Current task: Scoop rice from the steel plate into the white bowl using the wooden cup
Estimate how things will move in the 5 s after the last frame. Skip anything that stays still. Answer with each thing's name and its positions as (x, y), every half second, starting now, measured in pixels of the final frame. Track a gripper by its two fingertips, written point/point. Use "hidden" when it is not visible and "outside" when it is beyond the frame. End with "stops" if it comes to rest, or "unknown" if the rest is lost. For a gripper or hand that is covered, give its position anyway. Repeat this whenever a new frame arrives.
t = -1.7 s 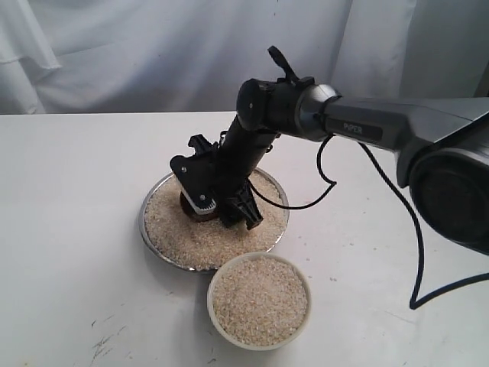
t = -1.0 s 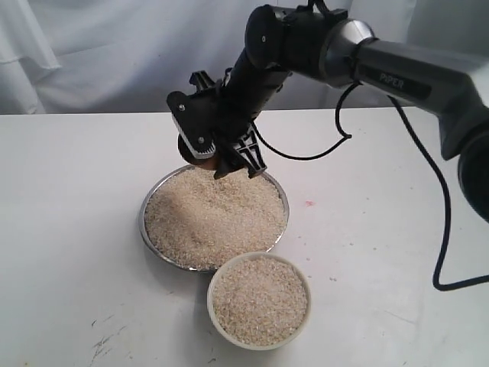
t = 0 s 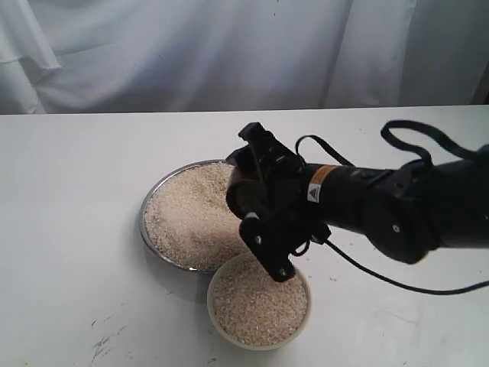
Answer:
wooden cup: (251, 192) (253, 204) (249, 213) (242, 212) (246, 222) (247, 212) (248, 196) (261, 162) (294, 100) (330, 113) (344, 150)
robot's right gripper: (266, 198)/(236, 156) (273, 202)/(244, 168) (252, 211)/(223, 186) (241, 195)/(214, 174) (245, 221)/(216, 204) (249, 191)/(220, 173) (236, 164)/(207, 147) (257, 177)/(230, 158) (287, 112)/(301, 58) (314, 123)/(354, 96) (321, 154)/(366, 147)

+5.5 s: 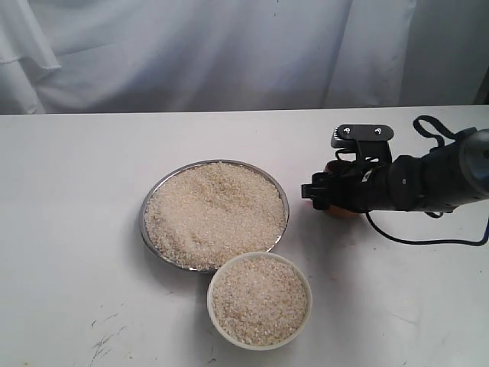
wooden cup: (344, 190) (343, 189) (331, 188) (323, 190) stops
robot's right gripper: (316, 192)/(358, 191) (316, 194)/(358, 186) (311, 192)/(352, 183) (299, 196)/(338, 181) (292, 199)/(345, 180) (293, 150)/(350, 130) (343, 113)/(348, 112) (369, 107)/(369, 107) (463, 19)/(463, 19) outside outside

